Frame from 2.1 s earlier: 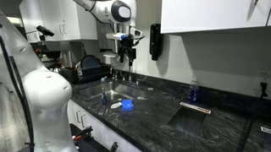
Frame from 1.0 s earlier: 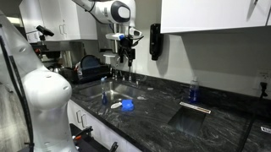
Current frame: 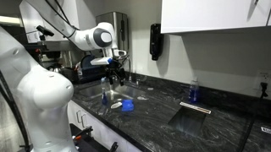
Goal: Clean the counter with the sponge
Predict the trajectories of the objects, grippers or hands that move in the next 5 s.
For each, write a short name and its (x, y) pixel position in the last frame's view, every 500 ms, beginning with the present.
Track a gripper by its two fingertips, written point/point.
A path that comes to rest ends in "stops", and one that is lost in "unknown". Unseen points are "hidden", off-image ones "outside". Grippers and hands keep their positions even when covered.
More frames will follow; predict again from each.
gripper: (123, 85)/(113, 84) (127, 86)/(115, 85) (135, 83)/(123, 84) (136, 93)/(124, 93) (124, 95)/(118, 95) (120, 98)/(120, 98) (123, 101)/(123, 101) (126, 103)/(126, 103) (130, 103)/(130, 103) (137, 102)/(137, 102) (139, 101)/(139, 101)

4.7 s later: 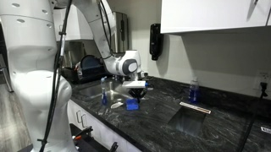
gripper: (139, 102)/(139, 102) (141, 98)/(141, 98) (138, 95)/(137, 95) (132, 98)/(132, 98) (129, 101)/(128, 101) (129, 102)/(129, 102) (131, 101)/(131, 101) (139, 100)/(139, 100) (140, 99)/(140, 99) (139, 95)/(138, 95) (131, 96)/(131, 96)

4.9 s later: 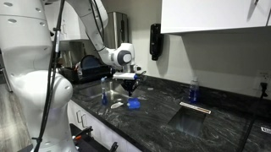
blue sponge: (134, 103) (134, 103) (134, 103) (134, 103) (134, 103) (136, 103) (140, 103) (145, 102) (149, 102) stops
gripper: (131, 96)/(131, 96) (133, 98)/(133, 98) (132, 101)/(132, 101) (133, 102)/(133, 102) (134, 102)/(133, 102) (135, 102)/(135, 102) (138, 102)/(138, 102) (142, 102)/(142, 102) (149, 102)/(149, 102) (153, 102)/(152, 102) (151, 102)/(151, 102)

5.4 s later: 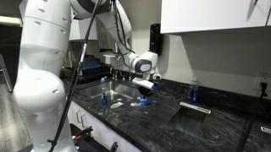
blue sponge: (145, 100) (141, 99) (142, 100) (145, 103) (148, 106) (148, 107) (144, 104) (139, 102) (137, 101) (137, 101) (140, 104)
gripper: (145, 100)/(144, 100) (141, 99)/(140, 99) (141, 99)/(141, 99) (145, 102)/(144, 102) (148, 107)/(148, 107) (148, 107)/(148, 107) (143, 104)/(143, 104) (138, 102)/(138, 102) (137, 101)/(136, 101) (137, 101)/(137, 101) (140, 104)/(140, 104)

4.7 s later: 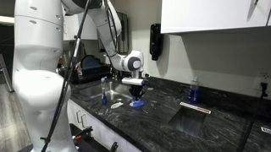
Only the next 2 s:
blue sponge: (138, 102) (142, 106) (145, 109) stops
gripper: (137, 102)/(137, 102) (142, 106)/(142, 106) (145, 109)/(145, 109) stops

